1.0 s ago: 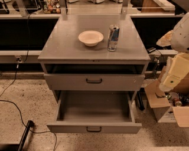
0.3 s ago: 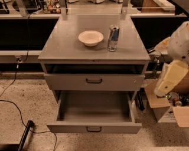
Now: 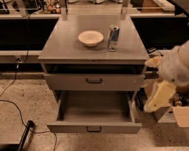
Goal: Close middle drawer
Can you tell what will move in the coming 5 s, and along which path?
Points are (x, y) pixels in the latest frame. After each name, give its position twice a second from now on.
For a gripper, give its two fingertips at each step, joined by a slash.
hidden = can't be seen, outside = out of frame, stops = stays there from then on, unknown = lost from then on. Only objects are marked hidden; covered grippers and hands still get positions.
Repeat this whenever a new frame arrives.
robot gripper: (145, 63)/(146, 110) (141, 74)/(139, 120) (132, 77)/(126, 119) (130, 80)/(119, 120) (131, 78)/(119, 117) (128, 93)/(116, 131) (130, 98)/(119, 136) (128, 103)/(120, 140) (128, 114)/(126, 150) (127, 125)/(125, 149) (126, 134)/(125, 142)

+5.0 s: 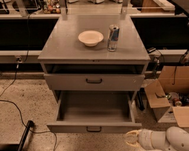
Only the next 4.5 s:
grey drawer with black handle: (94, 112) (94, 112) (94, 112) (94, 112) (94, 111) (94, 106) (94, 101) (94, 97) (94, 93) (94, 93)
robot gripper: (126, 134)/(125, 142) (124, 137)/(123, 141) (123, 137)/(123, 141) (122, 135)/(122, 138) (121, 131)/(121, 134) (120, 123)/(119, 125) (120, 116)/(119, 118) (120, 110)/(120, 112) (121, 106)/(120, 109) (120, 106)/(120, 108)

